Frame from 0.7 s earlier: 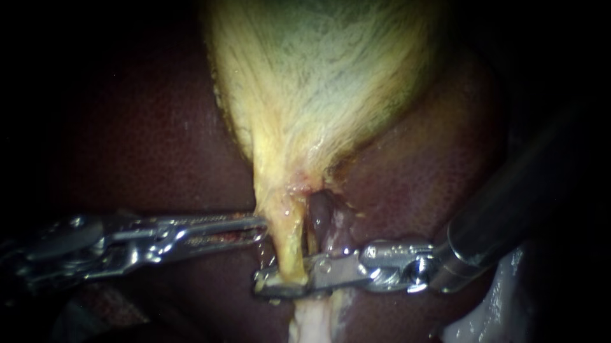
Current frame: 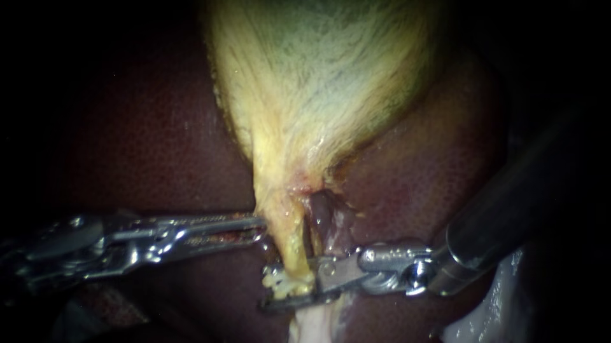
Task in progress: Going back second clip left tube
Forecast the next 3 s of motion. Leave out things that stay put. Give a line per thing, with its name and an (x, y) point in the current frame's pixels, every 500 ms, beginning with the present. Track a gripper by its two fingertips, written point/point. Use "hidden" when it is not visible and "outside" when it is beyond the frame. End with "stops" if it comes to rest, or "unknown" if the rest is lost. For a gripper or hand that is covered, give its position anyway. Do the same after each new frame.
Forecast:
white surgical clip: (286, 286) (285, 265) (290, 270) (292, 273) stops
left gripper: (265, 221)/(264, 235) (264, 222)/(263, 237) (263, 223)/(261, 237) (262, 223)/(261, 236) (262, 222)/(261, 236) (264, 218)/(263, 232) (282, 212)/(281, 226)
right gripper: (264, 270)/(261, 307) (264, 245)/(262, 294) (279, 245)/(274, 298) (301, 239)/(298, 294) (334, 222)/(336, 278) (362, 197)/(365, 256) (365, 197)/(368, 257)

